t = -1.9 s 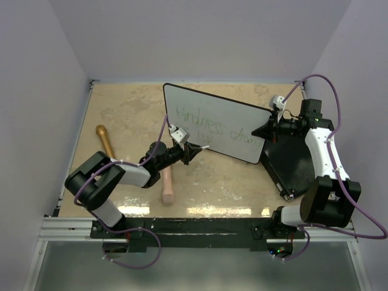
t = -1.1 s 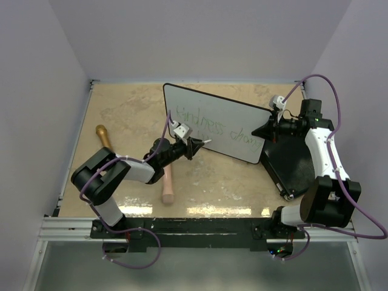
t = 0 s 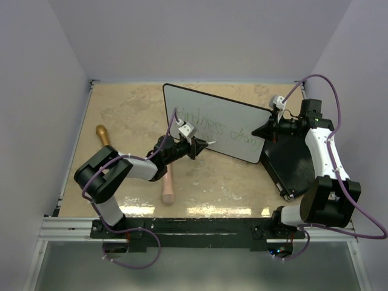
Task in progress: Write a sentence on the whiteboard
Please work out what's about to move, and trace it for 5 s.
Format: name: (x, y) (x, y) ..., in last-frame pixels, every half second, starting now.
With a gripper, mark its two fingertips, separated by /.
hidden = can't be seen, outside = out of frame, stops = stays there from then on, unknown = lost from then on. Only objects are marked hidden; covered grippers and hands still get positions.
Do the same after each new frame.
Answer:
white marker pen: (201, 145) (201, 141) (199, 143) (199, 145) (201, 146) (203, 145) (205, 143) (209, 144) (208, 144) stops

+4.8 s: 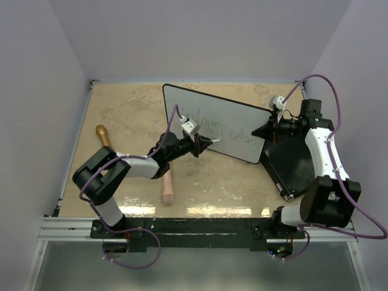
whiteboard: (216, 123) (216, 123) (216, 123) (216, 123) (216, 124) (216, 124) (215, 125) (217, 122) (222, 108) (223, 86) (222, 87)
white marker pen: (206, 142) (205, 145) (206, 147) (206, 149) (199, 144) (186, 135) (173, 126) (160, 130) (149, 140) stops
robot's left gripper: (211, 140)/(212, 141) (210, 141)/(211, 142) (211, 145)/(212, 146) (212, 146)/(213, 147) (211, 147)/(212, 148) (206, 146)/(207, 147) (183, 125)/(185, 127) (160, 133)/(162, 134) (151, 137)/(153, 139) stops
robot's right gripper: (252, 133)/(253, 133) (252, 133)/(253, 133) (252, 133)/(253, 133) (252, 133)/(253, 133) (252, 133)/(253, 132) (252, 133)/(253, 133) (252, 134)/(253, 133) (252, 130)/(252, 129) (255, 115)/(255, 115) (252, 94)/(252, 94) (249, 97)/(250, 96)

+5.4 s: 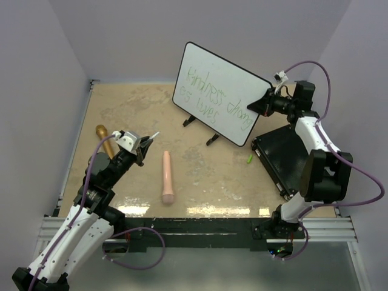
whiteboard: (222, 93) (224, 95) (226, 97) (225, 98) (222, 102) (219, 107) (221, 104) (222, 105) (223, 107) stops
robot's right gripper: (248, 107)/(248, 106) (251, 110)/(252, 110) (252, 112)/(252, 112) (253, 111)/(253, 111) (248, 112)/(248, 112) (248, 115)/(248, 115) (251, 107)/(251, 107) (251, 115)/(252, 115) (252, 122)/(255, 121) (257, 125)/(264, 121) (267, 136)/(275, 128)

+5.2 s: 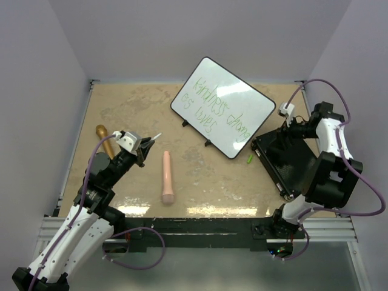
white marker pen: (149, 142) (149, 142) (149, 142) (150, 142) (150, 142) (151, 143) (164, 152) (184, 169) (191, 171) (202, 168) (204, 168)
green marker cap: (250, 159) (250, 159) hidden hidden hidden hidden hidden (245, 166) (230, 168) (223, 169) (222, 168)
robot's left gripper: (152, 139)/(154, 140) (152, 139)/(154, 140) (152, 139)/(154, 140) (153, 139)/(154, 140) (153, 139)/(154, 140) (154, 139)/(155, 140) (166, 147)/(167, 148) (188, 169)/(189, 169) (195, 170)/(195, 170) (207, 166)/(208, 167) (208, 165)/(209, 166)
robot's right gripper: (270, 145)/(277, 134) (253, 159)/(249, 137) (250, 158)/(245, 148) (253, 160)/(249, 153) (253, 160)/(250, 155) (251, 164)/(248, 159) (249, 163)/(249, 162) (245, 169)/(244, 168) (228, 169)/(228, 168) (222, 170)/(222, 170) (222, 170)/(222, 169)

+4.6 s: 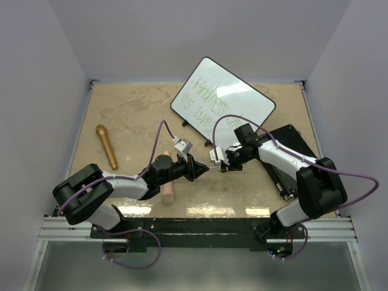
white marker pen: (203, 168) (204, 168) (204, 168) (204, 168) (205, 169) (206, 169) (208, 169) (210, 169) (212, 168) (209, 171) (200, 176)
green marker cap: (222, 169) (222, 168) (222, 168) (222, 167) (222, 168) (222, 169) (223, 169) (224, 168) (225, 168) (221, 171) (212, 177)
robot's left gripper: (207, 167)/(208, 167) (208, 165)/(209, 166) (208, 166)/(209, 167) (208, 167)/(209, 168) (208, 167)/(209, 168) (210, 168)/(211, 169) (211, 169)/(212, 170) (215, 167)/(216, 168) (218, 167)/(219, 168) (214, 166)/(215, 167) (203, 173)/(203, 175)
robot's right gripper: (222, 170)/(222, 169) (222, 169)/(222, 169) (221, 168)/(221, 167) (222, 168)/(222, 167) (222, 168)/(221, 167) (221, 170)/(221, 170) (219, 171)/(219, 170) (222, 169)/(222, 168) (223, 169)/(223, 168) (218, 173)/(214, 160) (224, 167)/(219, 149)

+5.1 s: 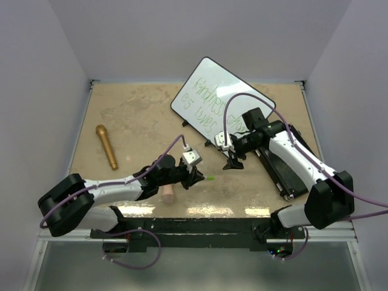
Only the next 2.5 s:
green marker cap: (210, 178) (207, 174) (207, 171) stops
robot's left gripper: (203, 176)/(204, 177) (194, 163)/(202, 172) (159, 120)/(178, 128) (139, 113)/(161, 120) stops
robot's right gripper: (224, 168)/(219, 151) (225, 167)/(222, 150) (239, 141)/(245, 122) (262, 103)/(285, 91) (274, 90)/(300, 87) (275, 88)/(301, 86)

